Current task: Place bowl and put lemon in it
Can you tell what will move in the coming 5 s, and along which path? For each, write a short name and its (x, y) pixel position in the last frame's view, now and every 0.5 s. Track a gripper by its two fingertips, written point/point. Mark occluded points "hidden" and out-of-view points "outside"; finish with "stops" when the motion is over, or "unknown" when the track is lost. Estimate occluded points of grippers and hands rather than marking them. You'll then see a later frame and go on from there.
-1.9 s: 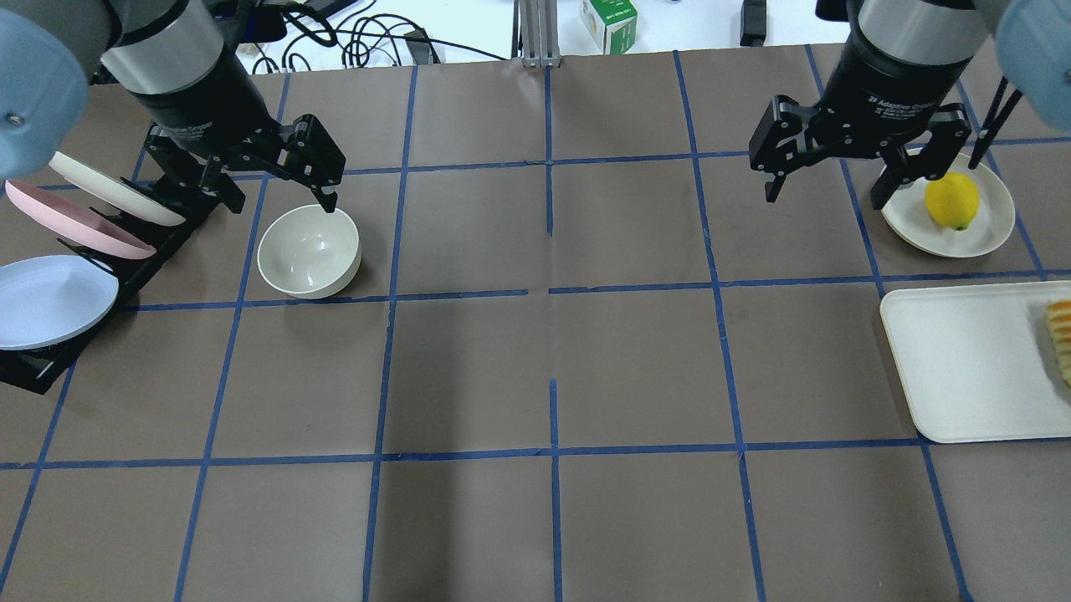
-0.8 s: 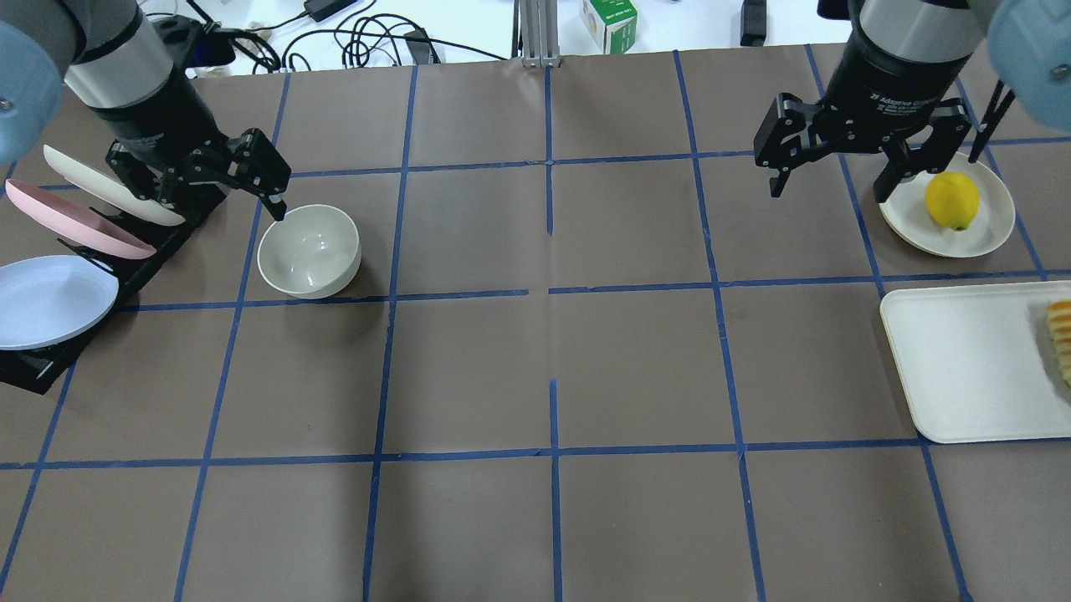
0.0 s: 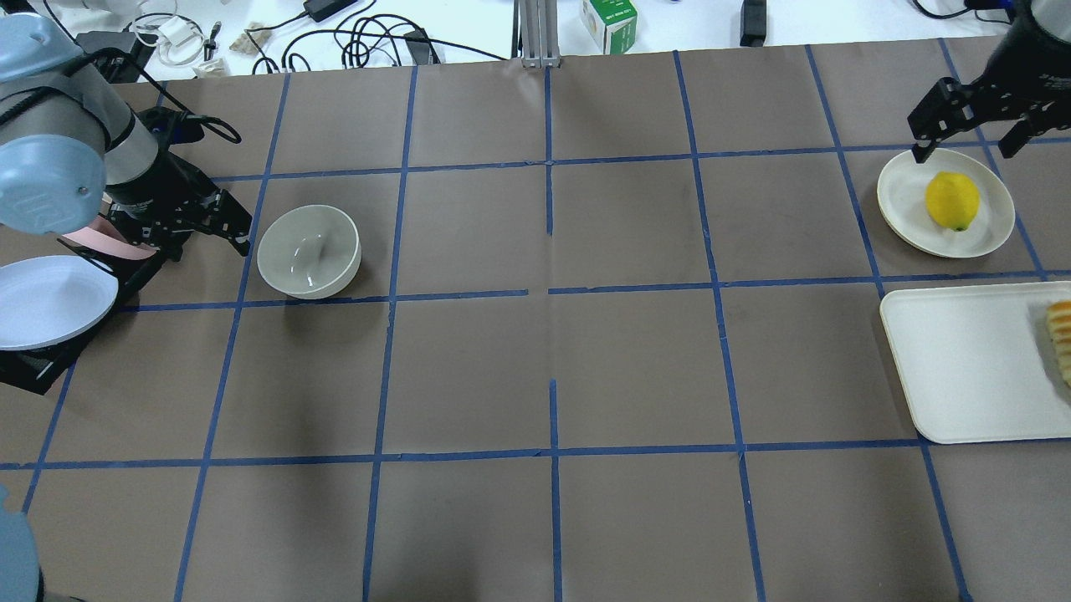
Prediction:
white bowl: (308, 252) (308, 252) (308, 252) (313, 252) (324, 245) (337, 234) (350, 223) (456, 238) (544, 258) (549, 274) (549, 276)
yellow lemon: (952, 201) (952, 201) (952, 201) (952, 202) (960, 198) (971, 192) (983, 186) (963, 158) (919, 137) (815, 149) (716, 178)
robot's left gripper: (184, 257)/(246, 251) (227, 260)/(282, 253) (248, 266)/(295, 260) (276, 264)/(283, 264) (279, 263)/(279, 263) (281, 257)/(281, 257) (307, 235)/(307, 235) (423, 237)/(423, 237) (498, 267)/(498, 267) (503, 284)/(503, 284) (488, 280)/(513, 278)
robot's right gripper: (920, 156)/(1001, 151) (964, 158)/(1034, 147) (954, 184)/(1017, 171) (940, 204)/(998, 193) (935, 209)/(990, 201) (936, 206)/(983, 202) (954, 192)/(999, 189) (980, 155)/(1032, 150) (884, 141)/(936, 137) (784, 154)/(836, 153) (687, 181)/(738, 180)

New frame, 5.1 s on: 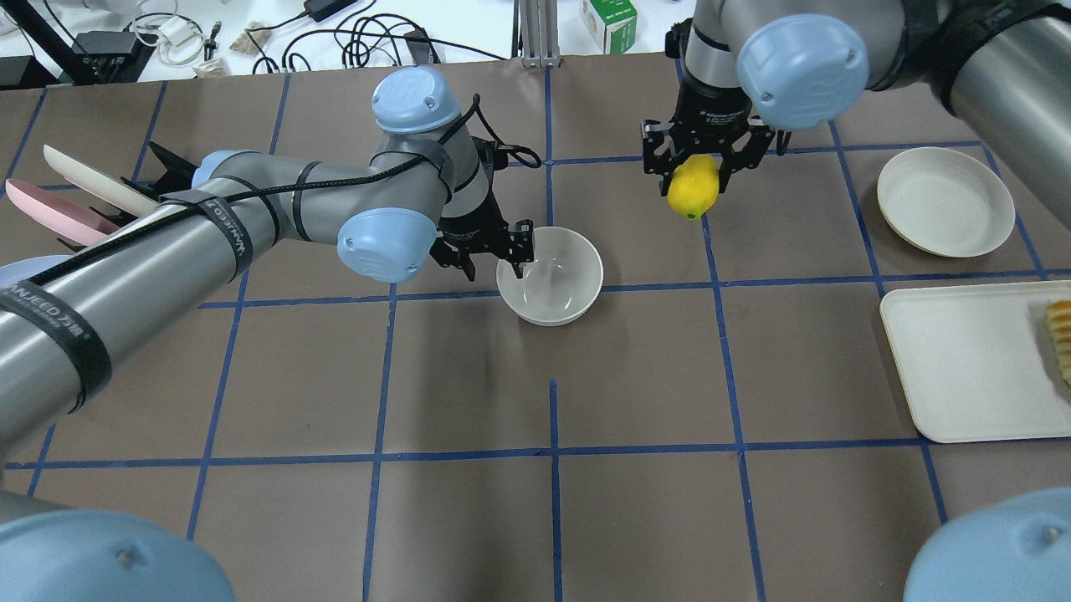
yellow lemon: (693, 186) (646, 214) (608, 228) (566, 250) (549, 267) (547, 279) stops
robot's left gripper: (480, 277)/(515, 275) (430, 260)/(501, 255) (376, 238)/(456, 230) (266, 215)/(348, 206) (251, 216)/(334, 207) (261, 205)/(344, 201) stops
robot's right gripper: (668, 192)/(719, 190) (619, 222)/(669, 219) (586, 234)/(635, 230) (545, 252)/(591, 249) (528, 273)/(573, 270) (529, 285)/(572, 281) (531, 292)/(573, 289) (525, 286)/(581, 282) (532, 256)/(596, 252) (619, 200)/(690, 201) (726, 176)/(809, 179)

